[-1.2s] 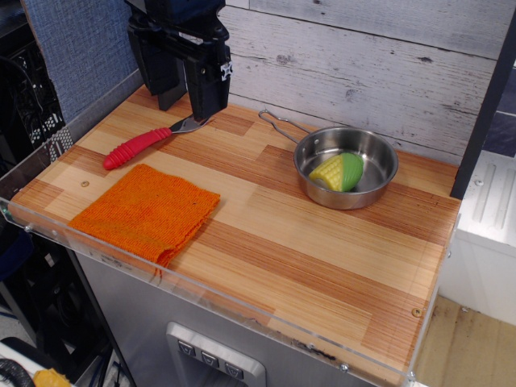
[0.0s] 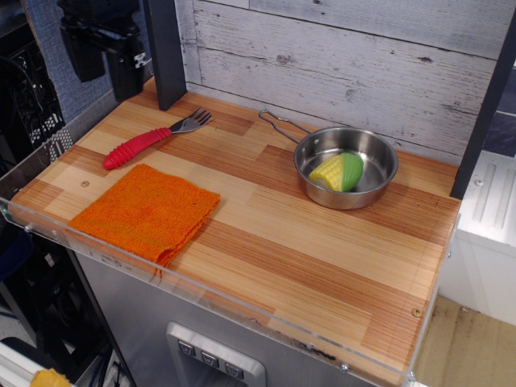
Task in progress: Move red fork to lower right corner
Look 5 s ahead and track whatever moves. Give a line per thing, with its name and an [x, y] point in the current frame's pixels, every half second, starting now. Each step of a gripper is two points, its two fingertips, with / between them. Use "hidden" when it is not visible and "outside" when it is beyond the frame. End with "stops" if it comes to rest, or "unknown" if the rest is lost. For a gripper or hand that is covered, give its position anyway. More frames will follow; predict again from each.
red-handled fork: [156, 137] [156, 137] [156, 137] [156, 137] [152, 132] [143, 121] [134, 109] [170, 137] [232, 178] [286, 203] [323, 252]
black robot gripper: [91, 78]/[128, 97] [107, 115]/[139, 134] [114, 152]/[144, 171] [115, 151]/[146, 168] [113, 145]/[144, 160] [105, 132]/[134, 146] [97, 120]/[125, 132] [132, 147]/[160, 160] [195, 192]/[224, 208] [251, 229]/[281, 246] [284, 277]/[314, 297]

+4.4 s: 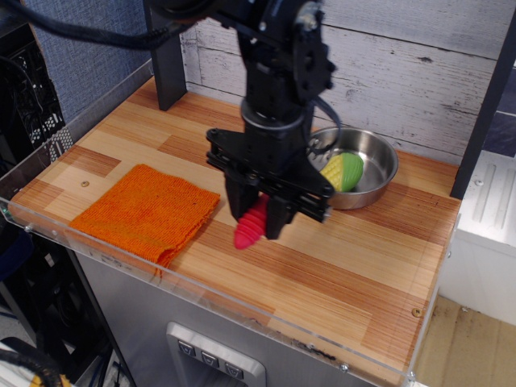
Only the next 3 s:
red-handled fork: [278, 193] [315, 242] [345, 270] [356, 267] [349, 268] stops
black robot gripper: [244, 219]/[274, 235] [278, 268]/[307, 287] [305, 294]/[334, 315] [314, 289]/[345, 310] [283, 259]/[324, 285] [239, 186]/[288, 211] [194, 112]/[253, 136]

